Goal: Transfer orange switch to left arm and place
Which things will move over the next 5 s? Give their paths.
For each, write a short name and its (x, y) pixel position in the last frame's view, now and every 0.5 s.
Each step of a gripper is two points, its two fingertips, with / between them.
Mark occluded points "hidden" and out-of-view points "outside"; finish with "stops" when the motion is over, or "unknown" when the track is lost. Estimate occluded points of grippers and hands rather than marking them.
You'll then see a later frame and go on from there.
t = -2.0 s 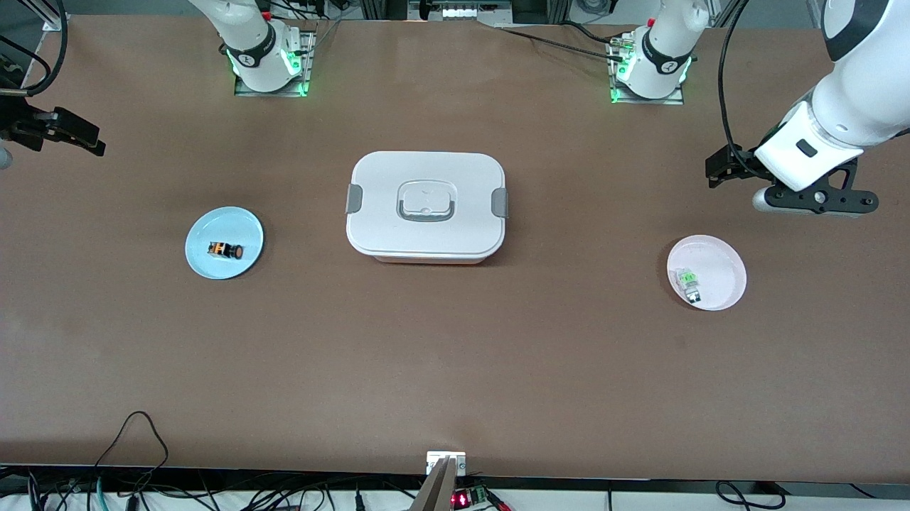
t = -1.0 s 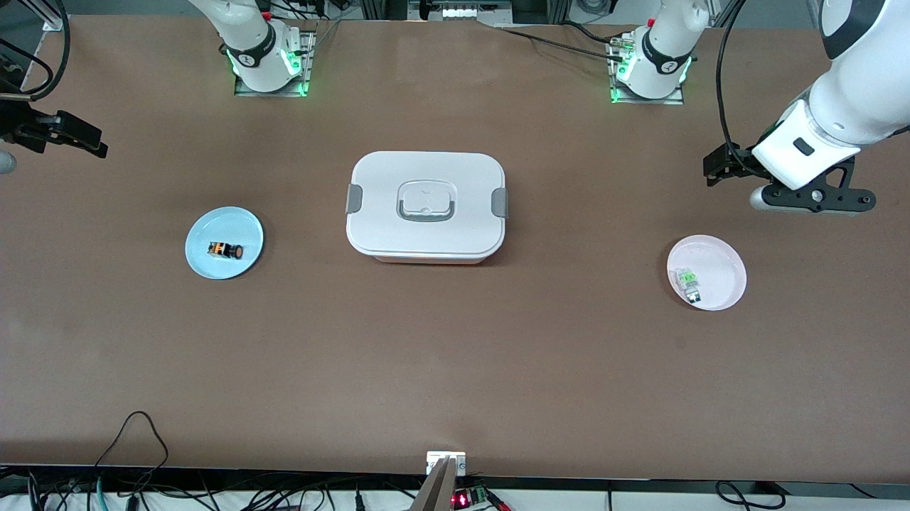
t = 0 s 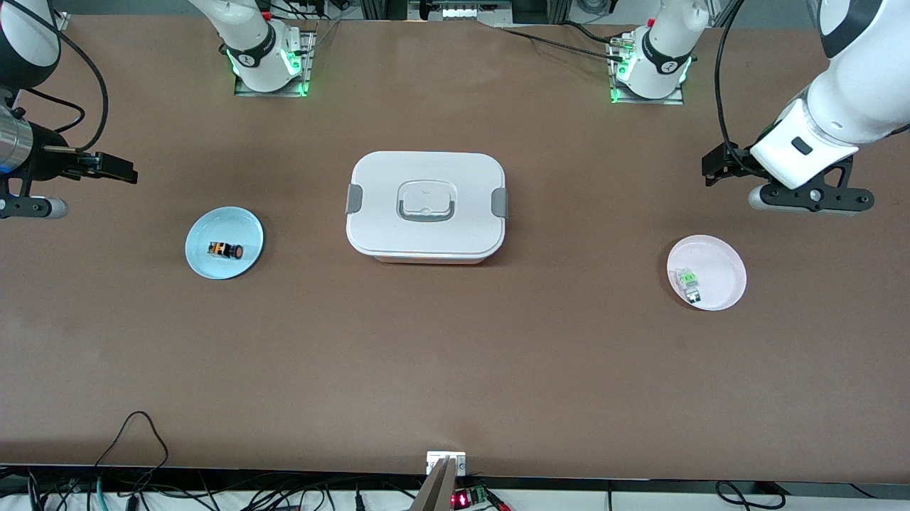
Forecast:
robot's right gripper: (82, 175)/(133, 178) (89, 196)/(139, 199) (129, 227)/(175, 232) (172, 238)/(213, 241) (198, 258)/(236, 258) (204, 255)/(240, 255) (204, 250)/(240, 251) (206, 247)/(242, 248) stops

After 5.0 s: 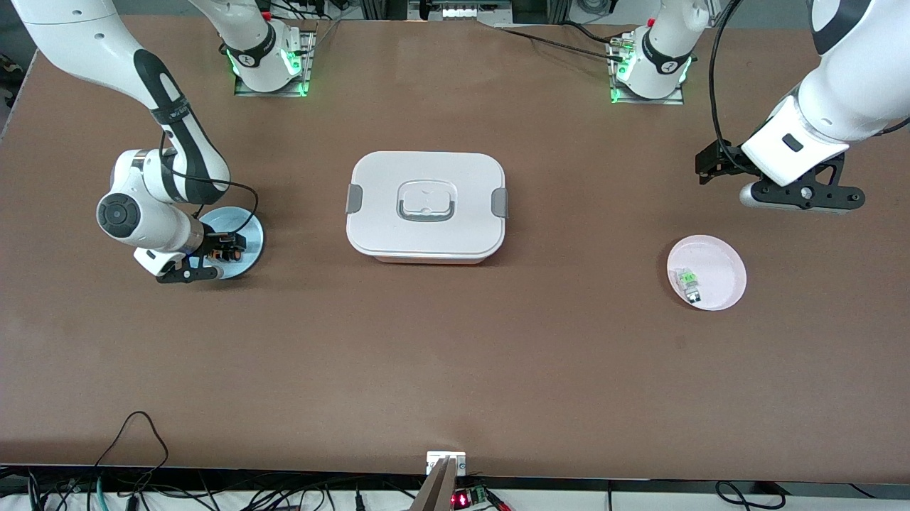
orange and black switch: (225, 250) (215, 254) (223, 266) (239, 272) (285, 257) (339, 230) (378, 205) (411, 187) (427, 184) (434, 184) (435, 185)
robot's left gripper: (702, 179)/(760, 184) (702, 174)/(759, 179) (675, 149)/(727, 158) (669, 125)/(707, 144) (624, 126)/(631, 157) (576, 152)/(565, 173) (486, 172)/(471, 186) (459, 178)/(447, 189) (444, 175)/(435, 187) (432, 183)/(429, 189) (434, 185)/(431, 191)
robot's right gripper: (212, 251)/(239, 248) (196, 258)/(226, 252) (190, 278)/(223, 265) (231, 279)/(265, 257) (283, 272)/(307, 239) (339, 249)/(357, 210) (381, 228)/(394, 186) (415, 212)/(423, 170) (436, 206)/(442, 164) (435, 208)/(442, 167) (433, 210)/(445, 154)

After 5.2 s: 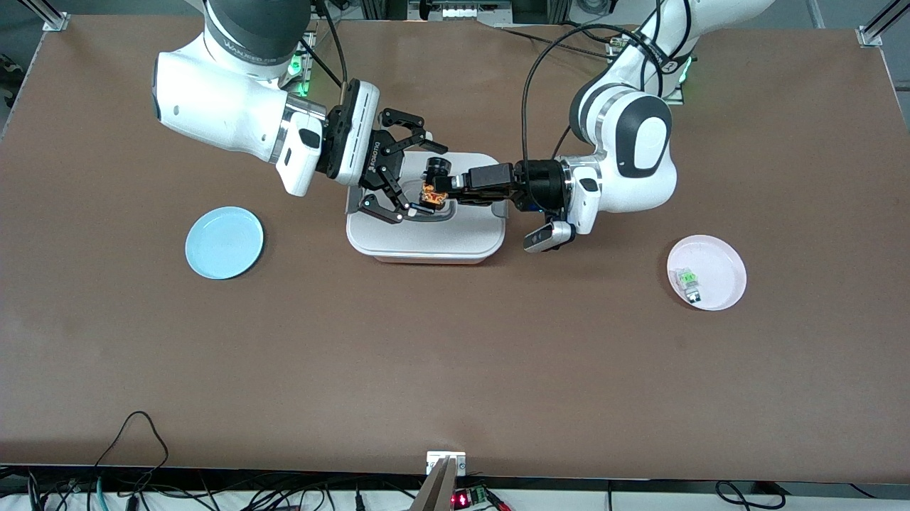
orange and black switch: (435, 186) (489, 207) (550, 228) (632, 247) (699, 253) (737, 267) (741, 274) (729, 275) (719, 277) stops
robot's left gripper: (435, 186)/(432, 192) (484, 208)/(485, 218) (541, 223)/(547, 235) (622, 244)/(633, 257) (694, 255)/(709, 265) (736, 267)/(750, 271) (734, 273)/(745, 282) (718, 274)/(725, 286) (711, 274)/(717, 286) (713, 261)/(728, 292) (720, 253)/(737, 290)
robot's right gripper: (432, 210)/(444, 153) (403, 214)/(418, 156) (330, 256)/(351, 205) (260, 269)/(299, 237) (189, 253)/(237, 242) (104, 211)/(161, 209) (64, 199)/(119, 204) (64, 178)/(118, 181) (44, 166)/(100, 169) (33, 150)/(91, 152) (34, 150)/(92, 152)

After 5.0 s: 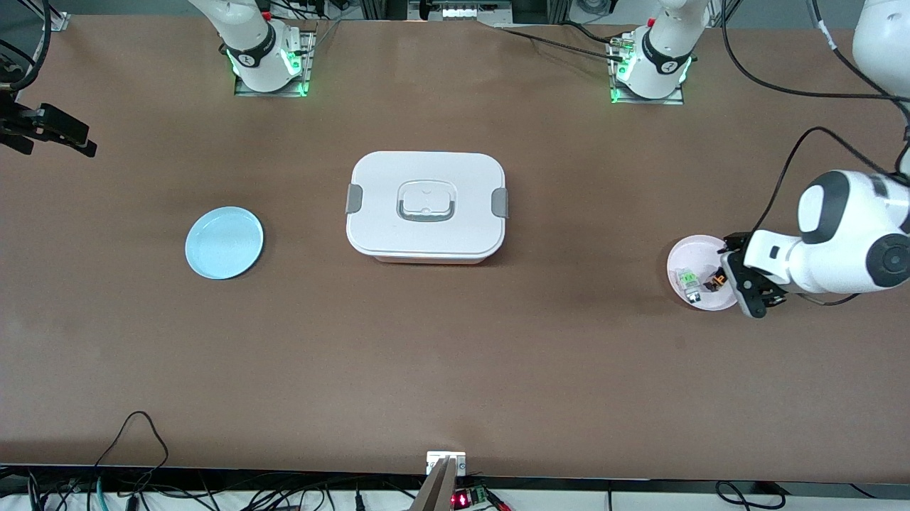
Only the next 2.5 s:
robot's left gripper: (721, 252)/(739, 290) (738, 215)/(770, 249) (736, 178)/(786, 205) (732, 176)/(793, 190) (738, 186)/(795, 191) (739, 186)/(797, 191)

